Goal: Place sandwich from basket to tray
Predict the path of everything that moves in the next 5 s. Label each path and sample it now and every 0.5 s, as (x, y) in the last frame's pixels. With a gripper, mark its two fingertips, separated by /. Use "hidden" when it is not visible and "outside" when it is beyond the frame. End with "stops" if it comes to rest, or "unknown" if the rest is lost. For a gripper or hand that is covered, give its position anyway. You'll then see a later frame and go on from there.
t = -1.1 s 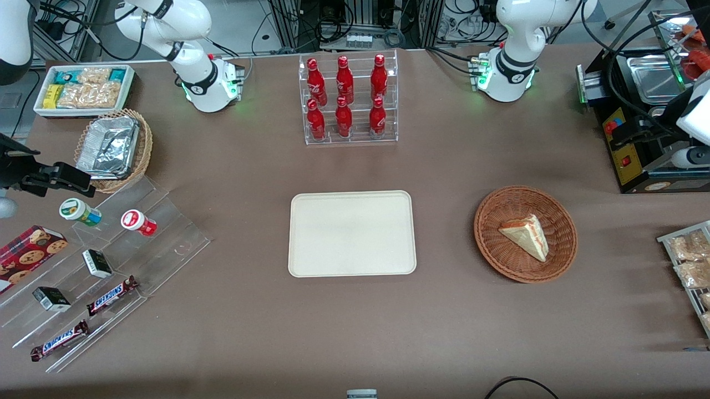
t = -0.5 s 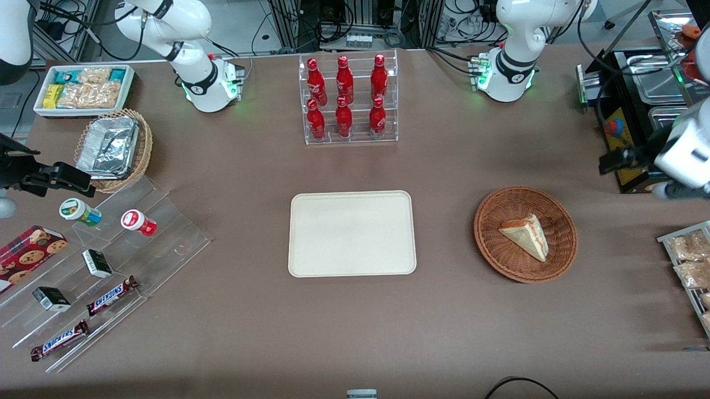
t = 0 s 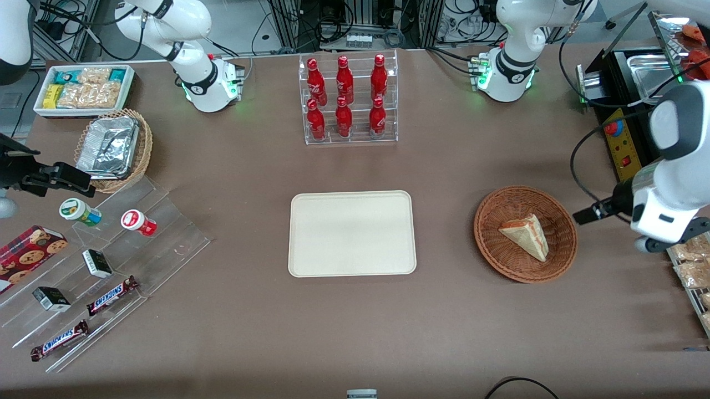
triangular sandwich: (527, 236) (527, 236) (527, 236) (527, 236) (527, 236) (526, 239) (489, 236) (446, 231) (403, 227) (366, 231) (348, 234)
gripper: (577, 217)/(611, 202) (544, 237)/(568, 215) (534, 233)/(553, 211) (524, 238)/(542, 216) (517, 239)/(534, 218) (520, 234)/(527, 226) (528, 224)/(531, 221) (482, 205)/(486, 203) (394, 201)/(400, 199) (356, 208)/(361, 208) (343, 213)/(348, 213)

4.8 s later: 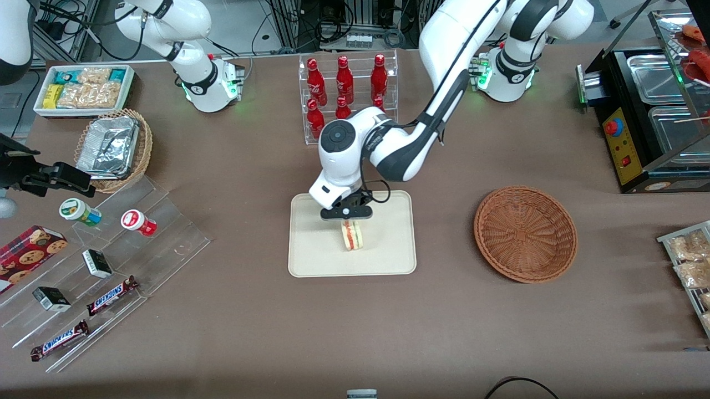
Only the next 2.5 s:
gripper: (347, 211)/(352, 211) (340, 214)/(345, 213) (333, 215)/(351, 215) (335, 204)/(368, 201) (399, 203)/(436, 190) (482, 199)/(522, 186)

